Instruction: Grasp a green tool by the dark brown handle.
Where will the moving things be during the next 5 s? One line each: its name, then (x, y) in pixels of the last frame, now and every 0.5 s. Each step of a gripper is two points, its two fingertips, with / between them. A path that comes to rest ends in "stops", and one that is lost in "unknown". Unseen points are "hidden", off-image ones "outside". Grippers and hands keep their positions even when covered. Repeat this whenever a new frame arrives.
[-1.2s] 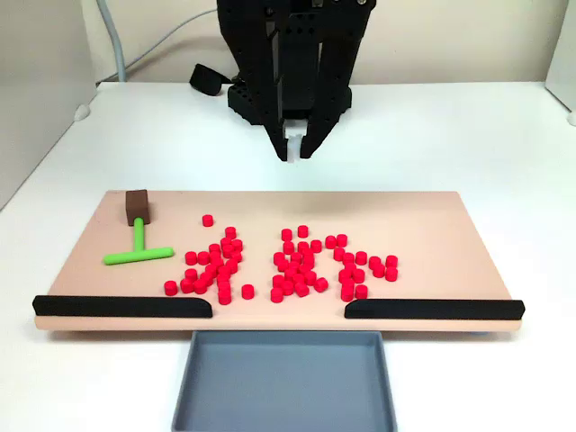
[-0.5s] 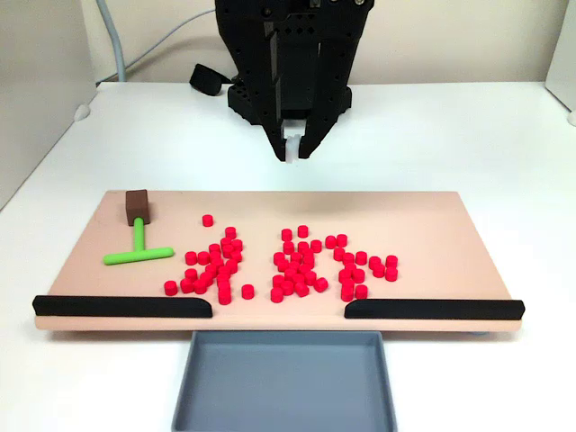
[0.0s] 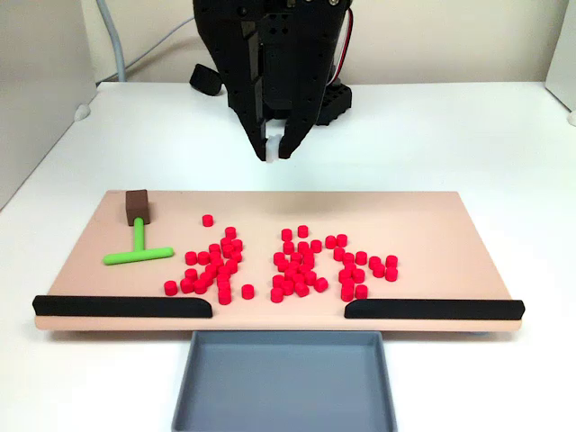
gripper: (270, 161)/(270, 161) (264, 164)/(264, 164) (228, 167)/(228, 167) (188, 164)/(188, 164) (146, 160)/(146, 160) (129, 172)/(129, 172) (125, 182)/(136, 180) (105, 189)/(146, 186) (114, 203)/(149, 199) (124, 211)/(155, 207) (126, 213)/(153, 210)

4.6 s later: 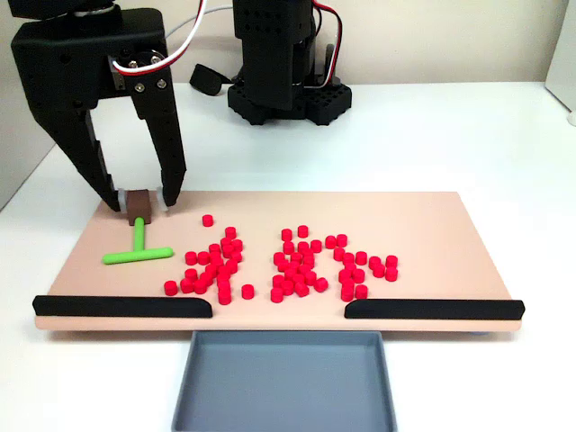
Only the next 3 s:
green T-shaped tool with brown handle: (139, 229) (138, 229) (141, 221) (179, 179) (252, 155) (275, 158) (275, 158)
gripper: (126, 213)/(156, 209) (125, 213)/(149, 210) (126, 213)/(141, 210) (163, 154)/(178, 154) (262, 137)/(277, 138) (265, 140)/(281, 141) (265, 140)/(281, 141)

